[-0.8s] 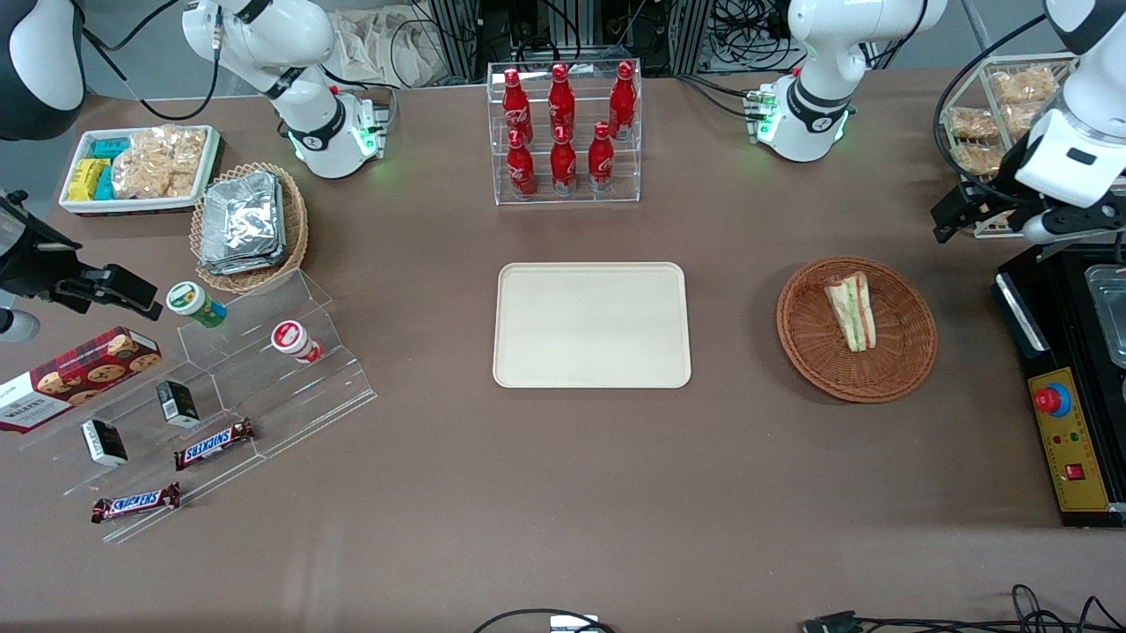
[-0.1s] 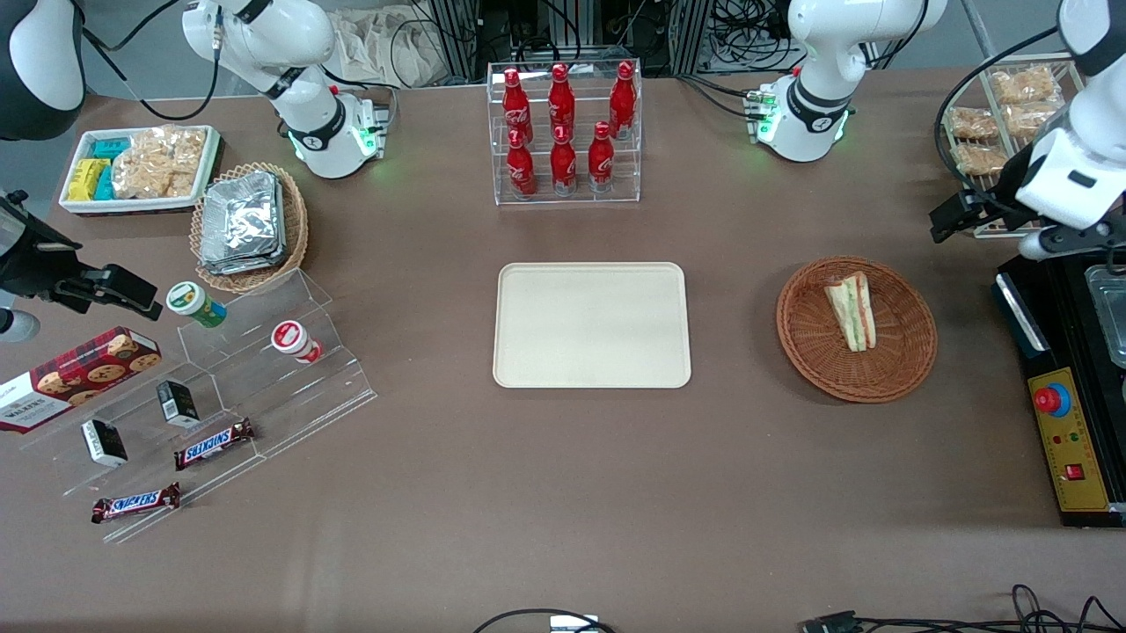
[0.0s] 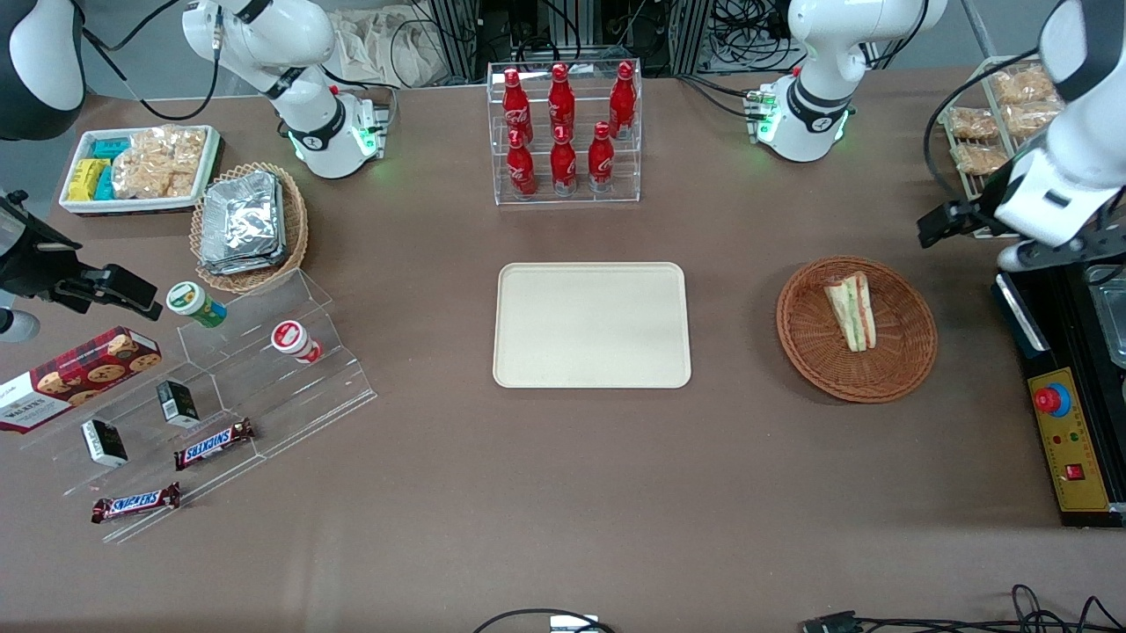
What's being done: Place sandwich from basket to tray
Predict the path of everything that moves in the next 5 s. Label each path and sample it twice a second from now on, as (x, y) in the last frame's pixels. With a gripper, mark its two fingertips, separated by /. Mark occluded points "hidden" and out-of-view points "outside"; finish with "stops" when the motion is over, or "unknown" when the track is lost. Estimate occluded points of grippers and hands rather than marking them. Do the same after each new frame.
wrapped triangular sandwich: (851, 311) (851, 311) (851, 311) (856, 306) (910, 269) (883, 247) hidden hidden hidden hidden (663, 327)
gripper: (924, 244)/(988, 232) (869, 297)/(919, 286) (841, 307)/(886, 297) (844, 304)/(869, 298) (901, 267)/(916, 263) (923, 226)/(933, 225) (721, 232)/(731, 232) (670, 278)/(678, 277) (659, 311)/(667, 310) (652, 320)/(675, 318) (697, 305)/(751, 298)

